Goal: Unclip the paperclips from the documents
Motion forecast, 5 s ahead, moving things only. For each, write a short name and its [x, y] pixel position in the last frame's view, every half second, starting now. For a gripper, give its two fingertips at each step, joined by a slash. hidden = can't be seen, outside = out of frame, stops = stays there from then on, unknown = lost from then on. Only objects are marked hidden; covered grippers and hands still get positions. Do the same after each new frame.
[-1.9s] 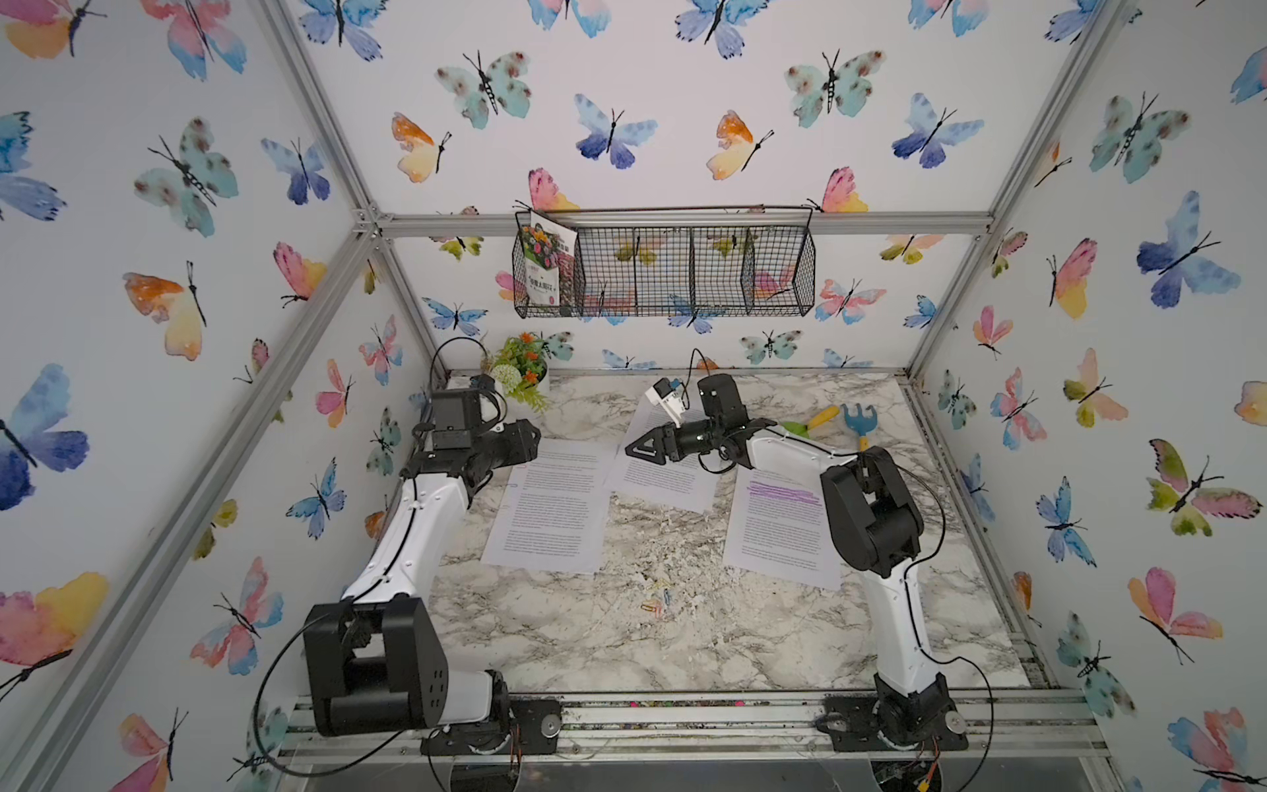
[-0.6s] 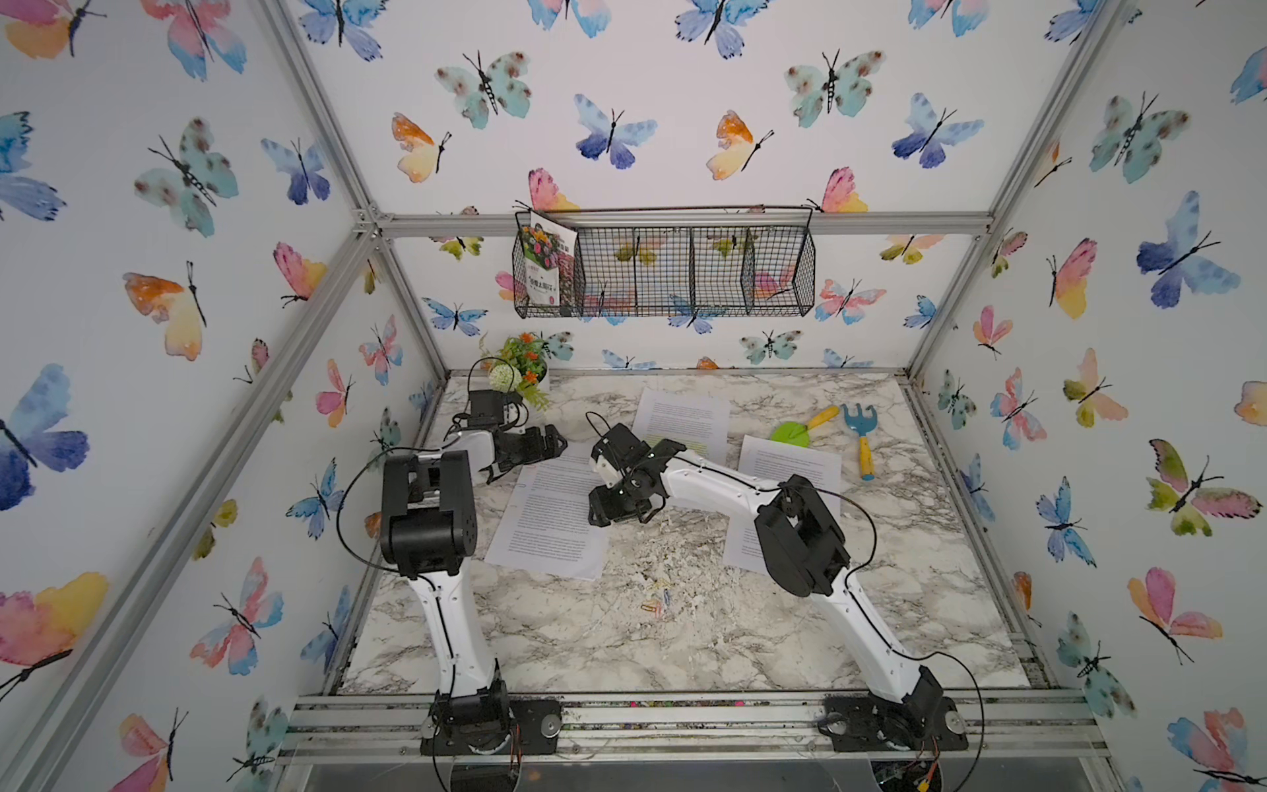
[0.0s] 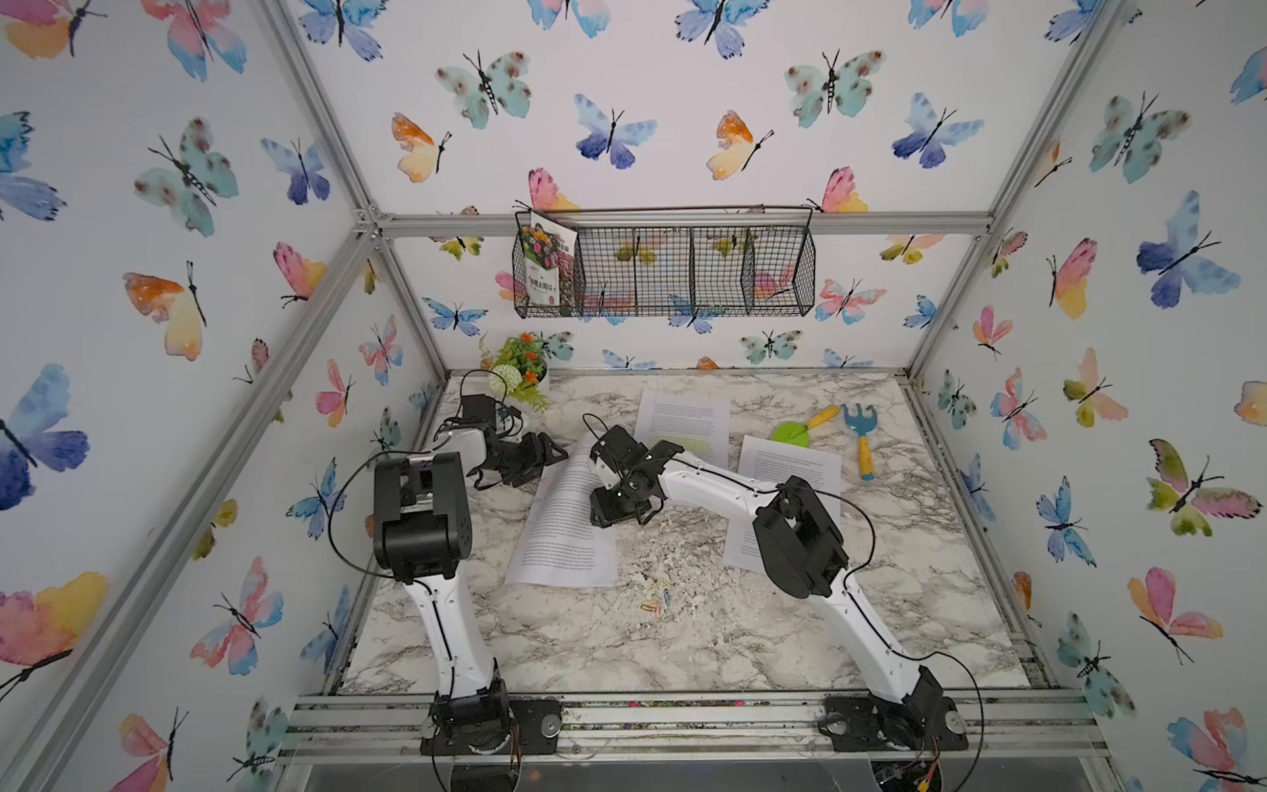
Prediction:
plain printed document: [570, 513] [566, 519] [570, 521] [572, 521] [574, 519] [575, 506] [588, 480] [602, 475] [616, 469] [623, 467] [608, 456]
blue paperclip: [536, 499] [521, 507] [529, 513] [533, 514] [536, 513] [536, 502] [554, 481] [566, 476] [579, 471] [584, 468] [571, 467]
robot's left gripper: [544, 471]/[565, 455] [528, 485]/[548, 460] [534, 486]/[549, 460] [540, 481]/[556, 456] [550, 481]/[564, 466] [546, 466]/[556, 457] [560, 438]/[570, 433] [565, 425]/[574, 421] [586, 422]/[595, 419] [596, 420]/[604, 419] [573, 413]/[585, 416]
robot's right gripper: [591, 525]/[611, 518] [589, 525]/[608, 519] [588, 524]/[607, 519] [585, 524]/[604, 519] [585, 525]/[604, 519] [596, 524]/[617, 517] [638, 447]/[646, 439] [628, 445]/[624, 431] [630, 446]/[621, 429] [634, 448]/[623, 431] [656, 417]/[656, 386]

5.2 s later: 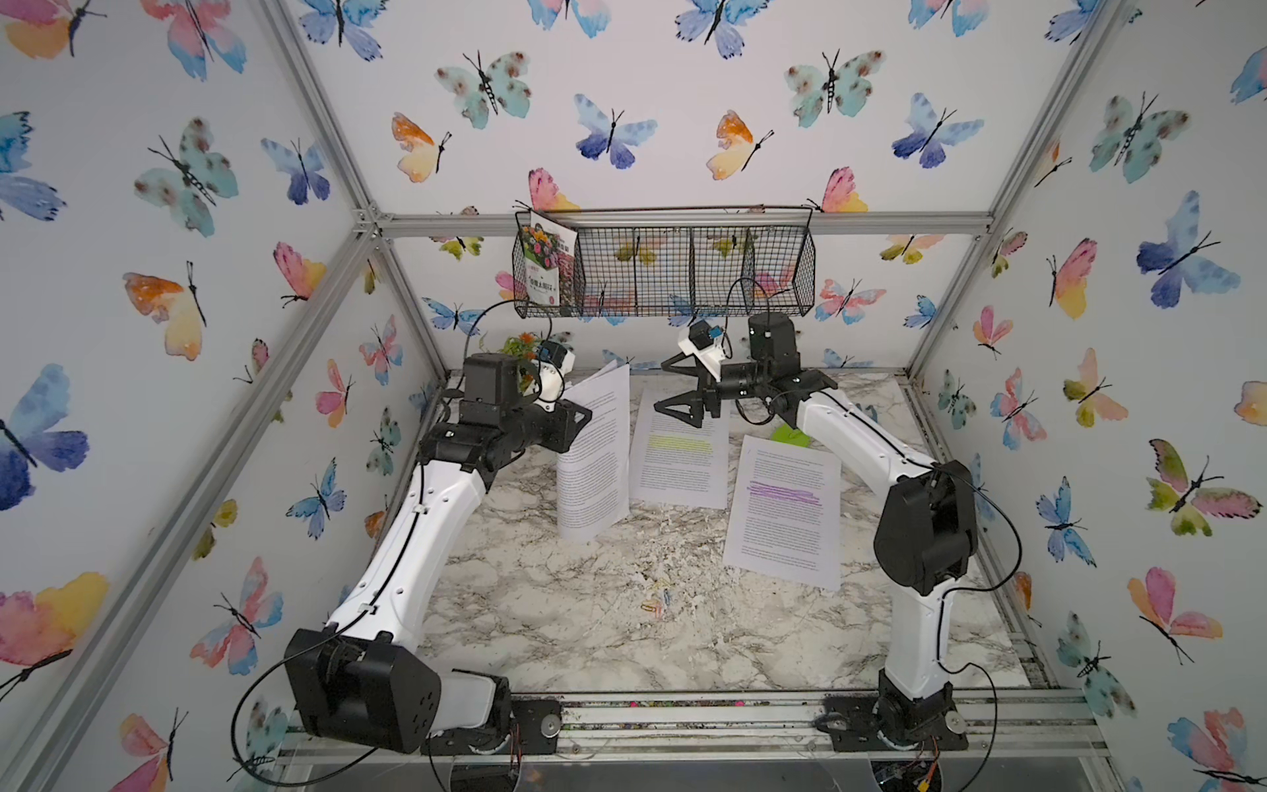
plain printed document: [596, 447] [612, 459] [614, 459] [612, 463] [612, 465] [615, 465] [618, 461] [612, 461] [611, 465] stops
robot's left gripper: [576, 410]/[589, 414] [613, 429]/[625, 438] [617, 433]/[628, 442] [621, 435]/[632, 446] [617, 436]/[628, 446] [587, 420]/[630, 455] [562, 395]/[609, 431] [579, 388]/[623, 429] [597, 405]/[640, 443] [595, 419]/[638, 455] [624, 450]/[627, 452]
robot's right gripper: [654, 408]/[661, 368] [645, 445]/[652, 397] [659, 431]/[669, 379] [654, 436]/[658, 394] [655, 420]/[655, 418] stops

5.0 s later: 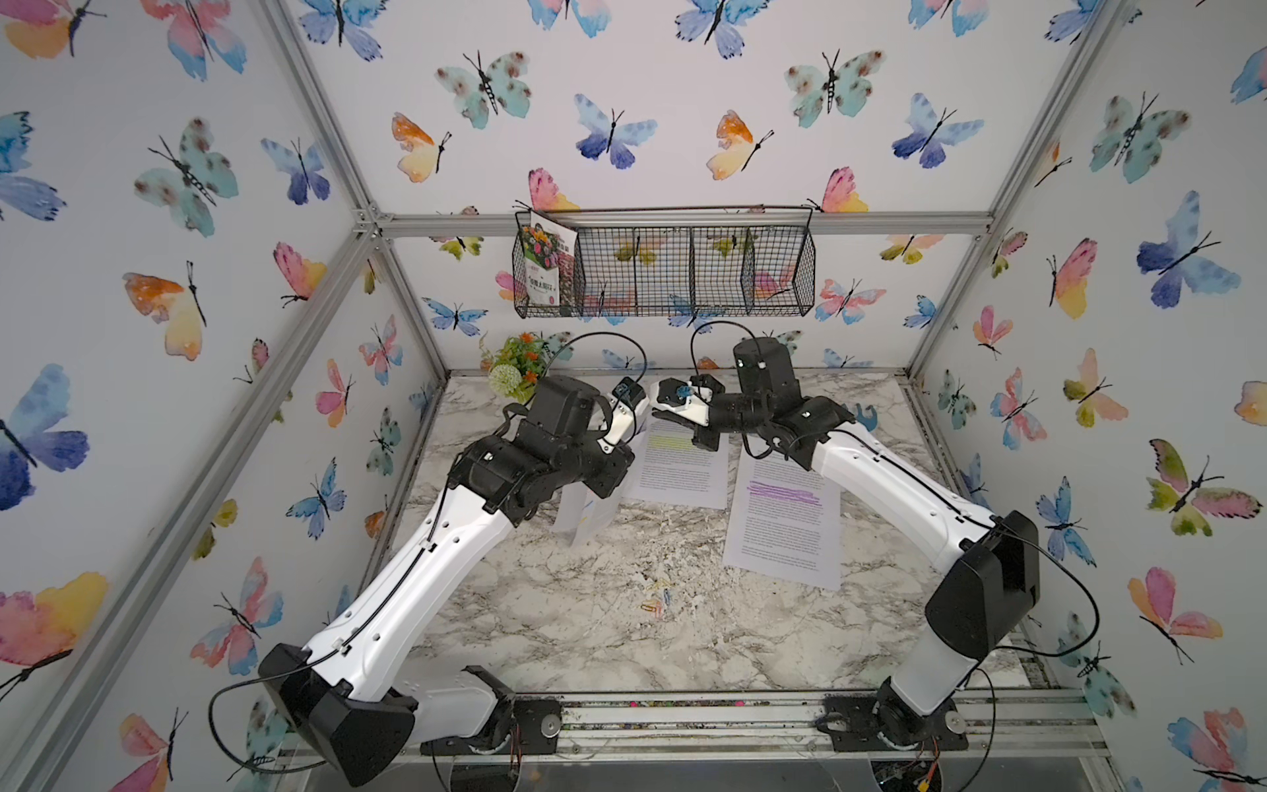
plain printed document: [602, 465] [606, 467] [596, 469] [595, 469] [601, 476] [599, 482] [590, 474] [596, 465] [614, 459] [612, 459] [612, 439]
robot's left gripper: [624, 450]/[627, 452] [621, 447]/[634, 457] [562, 382]/[620, 407] [553, 447]/[607, 469] [580, 477]/[619, 493] [602, 467]/[604, 467] [595, 446]/[597, 448] [588, 425]/[590, 427] [614, 428]/[616, 430] [613, 421]/[614, 423] [606, 392]/[608, 395]
robot's right gripper: [656, 413]/[656, 410] [653, 405]/[653, 403] [649, 407]/[650, 404] [649, 409]/[649, 407] [647, 408]/[647, 406] [648, 407]/[649, 405] [681, 422]/[697, 377] [678, 431]/[685, 381] [669, 412]/[676, 363] [672, 415]/[669, 368] [672, 404]/[671, 394]

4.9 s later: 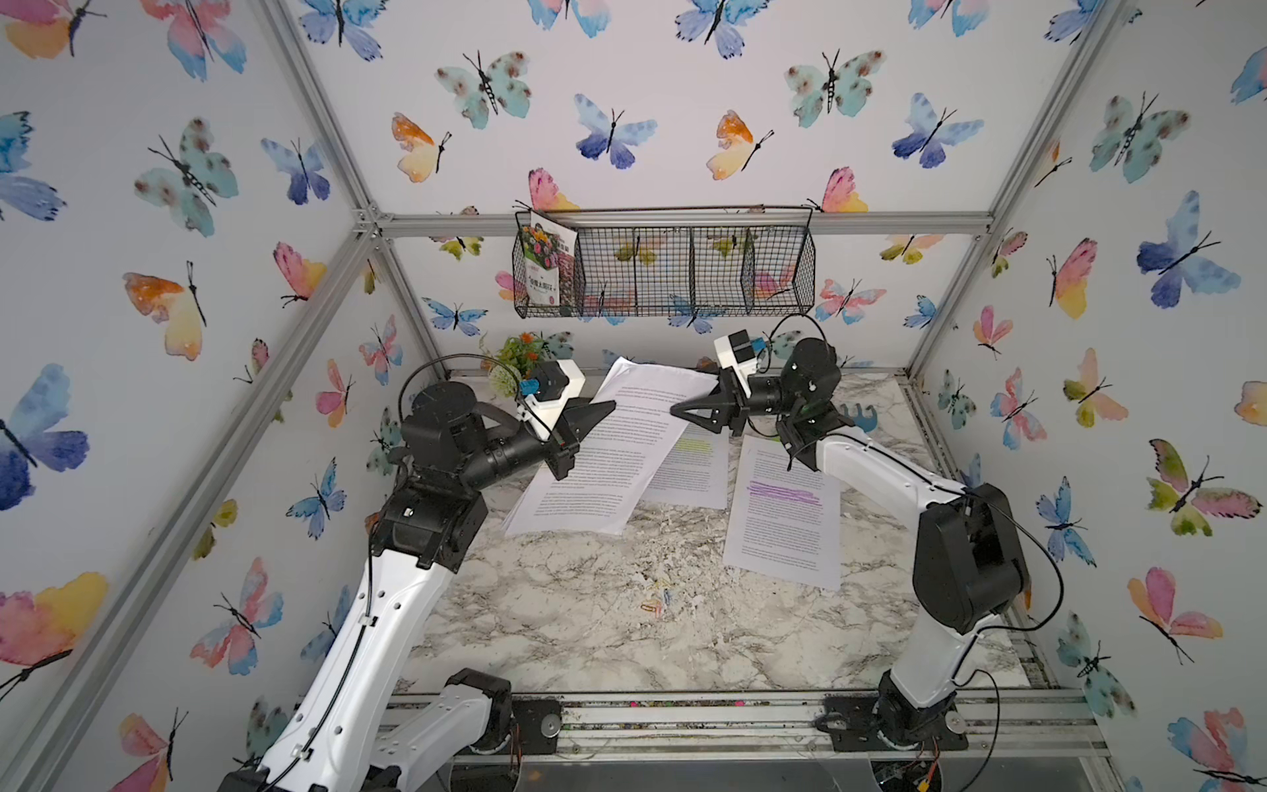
plain printed document: [612, 445] [614, 420] [616, 407] [616, 387] [619, 405] [625, 426] [634, 436] [644, 449] stops
robot's left gripper: [610, 400]/[611, 402] [601, 375]/[602, 377] [598, 358]/[600, 360] [572, 336]/[590, 344] [569, 366]/[590, 373] [574, 404]/[600, 412] [583, 404]/[604, 404] [567, 411]/[584, 406] [576, 422]/[590, 416] stops
robot's right gripper: [672, 409]/[669, 388] [673, 410]/[667, 375] [652, 389]/[650, 381] [655, 381]/[654, 379] [649, 388]/[649, 387] [655, 404]/[655, 403] [661, 413]/[661, 413] stops

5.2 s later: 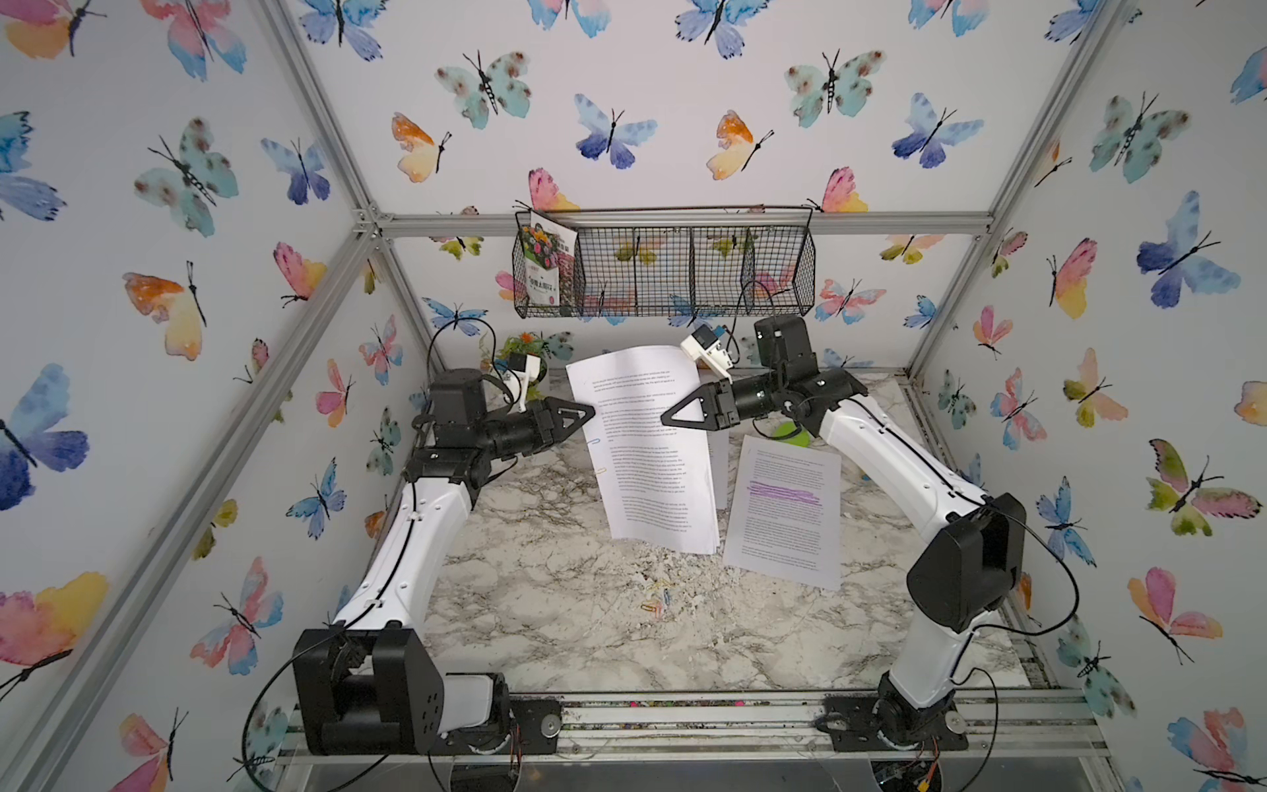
plain printed document: [649, 447] [649, 445] [651, 447] [658, 447] [693, 425] [691, 418] [711, 429] [712, 431] [699, 429] [675, 432] [663, 417]
pale paperclip: [584, 412] [590, 406] [592, 406] [581, 412] [574, 446] [624, 551] [636, 578] stops
blue paperclip: [594, 442] [594, 438] [598, 438] [605, 434] [654, 404] [645, 403] [678, 415] [677, 419] [655, 411] [620, 414] [602, 399]
robot's left gripper: [584, 417]/[593, 410] [587, 410]/[597, 403] [592, 406]/[593, 405] [577, 412]/[578, 412] [562, 429]/[563, 429] [625, 559]/[626, 559] [624, 585]/[635, 584] [600, 520]/[647, 523] [548, 439]/[602, 441] [578, 406]/[618, 406] [609, 403]/[632, 406]
robot's right gripper: [662, 421]/[662, 421] [662, 420]/[662, 420] [664, 418]/[663, 418] [672, 416]/[672, 416] [693, 406]/[693, 406] [709, 386]/[710, 386] [713, 409]/[714, 410] [718, 407]/[719, 407] [717, 399]/[718, 399] [696, 405]/[696, 404] [687, 394]/[686, 393]

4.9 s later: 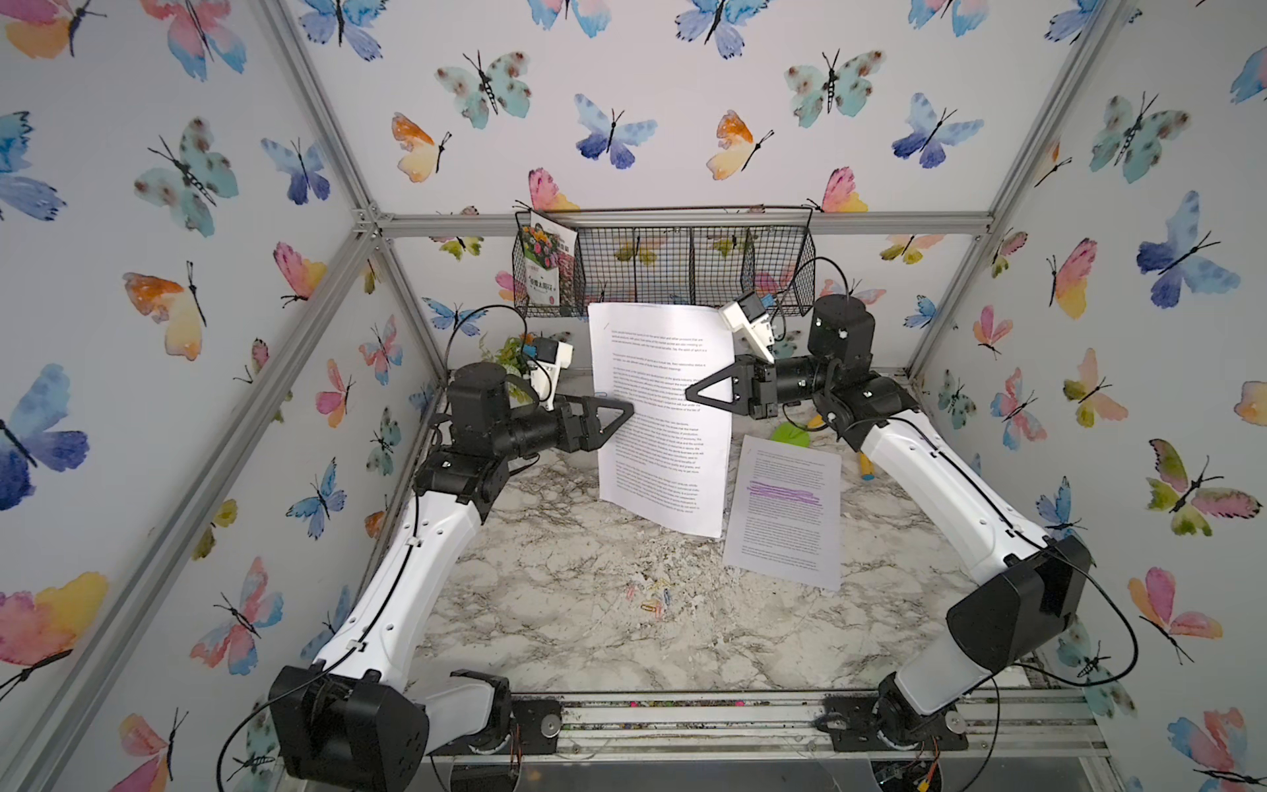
plain printed document: [663, 416] [661, 420] [659, 428] [665, 435] [696, 431] [705, 423] [729, 431] [723, 436] [684, 428] stops
blue paperclip: [602, 398] [602, 404] [598, 408] [594, 415] [583, 448] [630, 557] [639, 574] stops
robot's left gripper: [602, 403]/[630, 408] [614, 407]/[624, 405] [606, 405]/[608, 405] [599, 413]/[600, 412] [571, 435]/[573, 434] [627, 567]/[629, 567] [617, 575]/[640, 573] [589, 476]/[621, 481] [604, 410]/[642, 430] [631, 416]/[649, 430] [617, 434]/[623, 438]
robot's right gripper: [688, 393]/[687, 393] [686, 400]/[686, 399] [686, 408]/[685, 407] [685, 407]/[685, 406] [719, 413]/[719, 412] [735, 399]/[735, 399] [737, 407]/[737, 407] [731, 413]/[731, 413] [707, 416]/[706, 414] stops

